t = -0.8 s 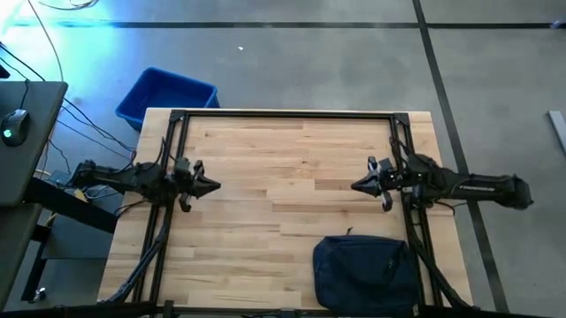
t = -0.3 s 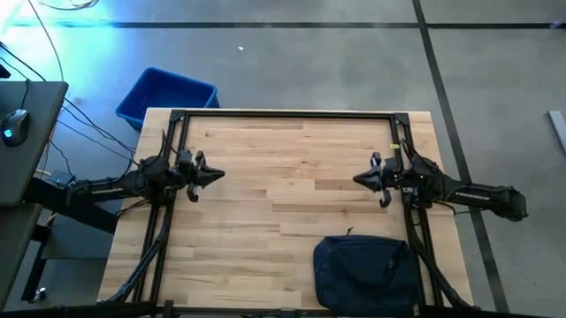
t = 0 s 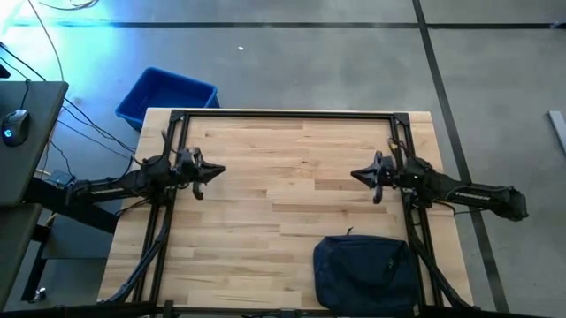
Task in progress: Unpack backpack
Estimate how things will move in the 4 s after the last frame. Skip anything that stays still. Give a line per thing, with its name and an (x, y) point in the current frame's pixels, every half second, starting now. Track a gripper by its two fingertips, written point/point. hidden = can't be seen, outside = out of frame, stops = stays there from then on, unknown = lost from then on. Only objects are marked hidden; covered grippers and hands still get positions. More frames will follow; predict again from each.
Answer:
robot's left gripper: (225, 169)/(225, 169) (226, 170)/(226, 170) (223, 169)/(223, 169) (224, 172)/(224, 172) (224, 172)/(224, 172) (224, 171)/(224, 171) (224, 175)/(224, 175) (223, 189)/(223, 189) (223, 188)/(223, 188)
robot's right gripper: (350, 173)/(350, 173) (350, 176)/(350, 176) (358, 183)/(358, 183) stops

